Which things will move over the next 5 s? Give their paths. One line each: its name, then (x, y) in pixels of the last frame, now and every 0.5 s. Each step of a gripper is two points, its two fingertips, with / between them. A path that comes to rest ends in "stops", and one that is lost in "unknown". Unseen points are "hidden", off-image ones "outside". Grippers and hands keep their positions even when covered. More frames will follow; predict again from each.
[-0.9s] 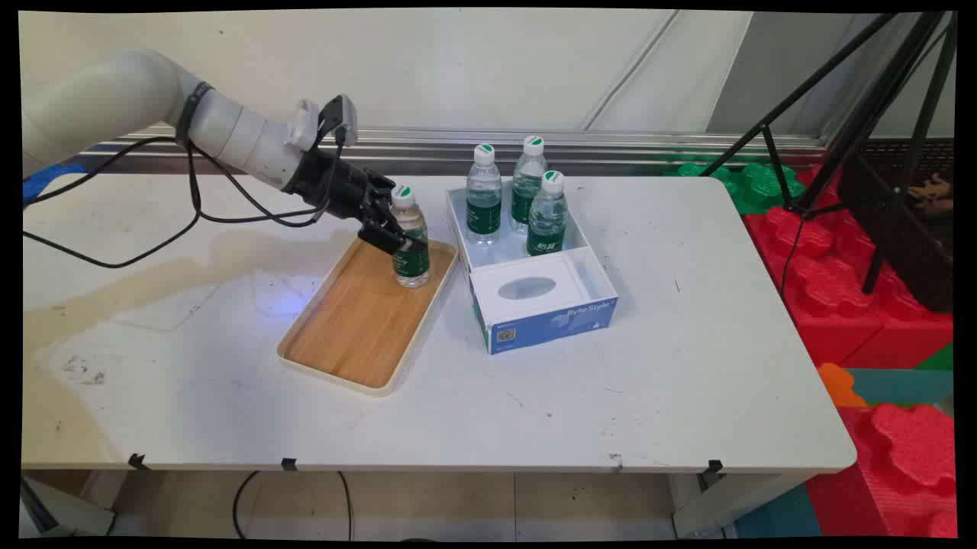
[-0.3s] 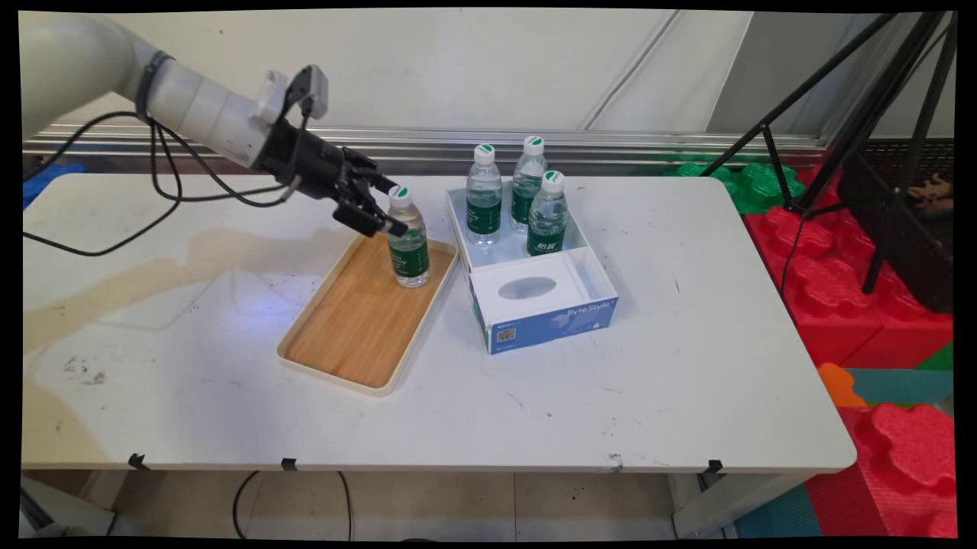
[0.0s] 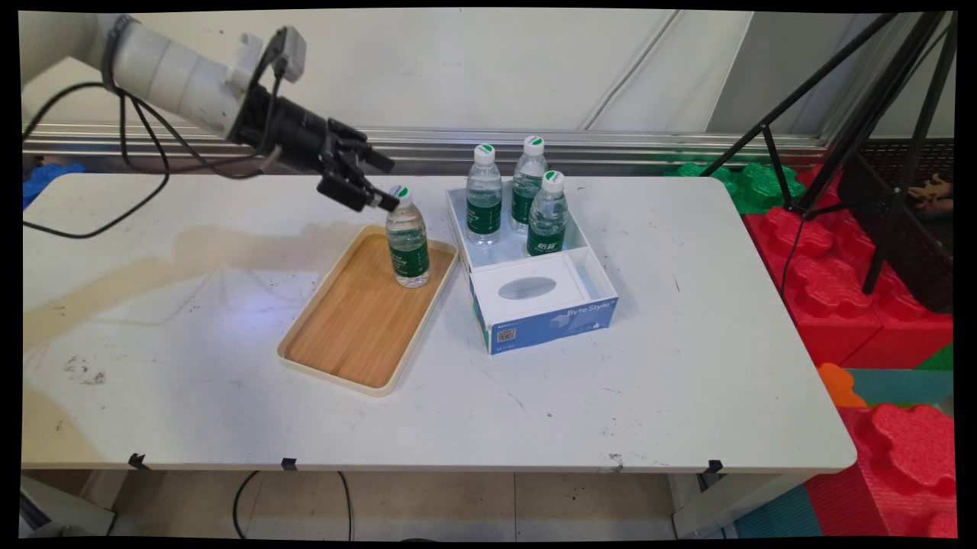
water bottle with green label: (484, 197) (484, 197) (484, 197) (484, 197) (484, 197) (484, 197) (484, 196) (483, 188) (482, 178) (471, 150) (450, 118)
black robot gripper: (397, 206)/(392, 166) (414, 167)/(406, 131) (444, 159)/(433, 122) (469, 180)/(457, 145) (480, 190)/(467, 157) (490, 199)/(477, 167) (499, 206)/(485, 176) (499, 198)/(485, 168) (499, 188)/(485, 159) (490, 159)/(476, 130) (468, 128)/(456, 98)

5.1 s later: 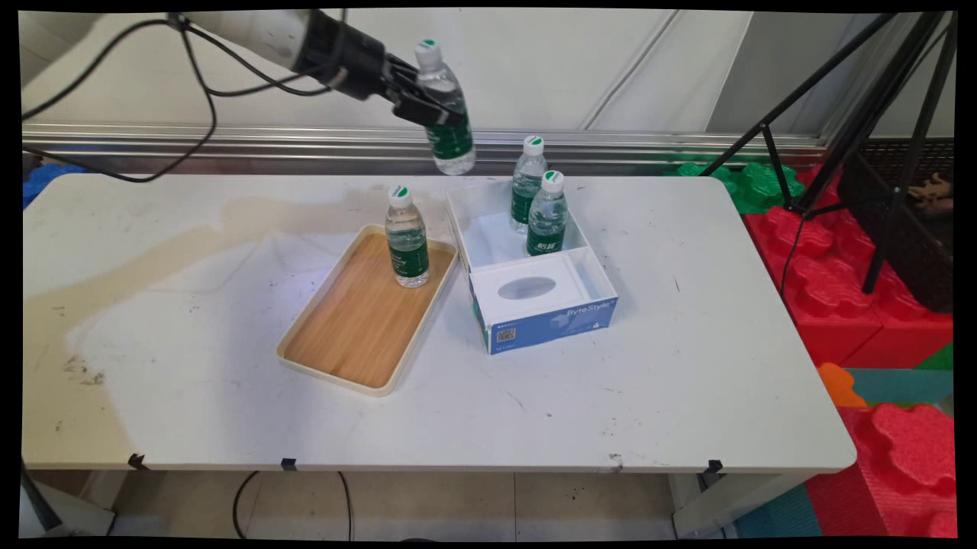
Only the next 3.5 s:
water bottle with green label: (444, 110) (401, 98) (354, 106) (334, 135) (333, 173) (337, 207) (354, 216) (362, 221)
black robot gripper: (461, 120)/(450, 90) (416, 110)/(407, 79) (366, 119)/(359, 86) (345, 149)/(339, 115) (345, 186)/(339, 152) (349, 219)/(343, 185) (368, 228)/(360, 195) (376, 236)/(366, 201)

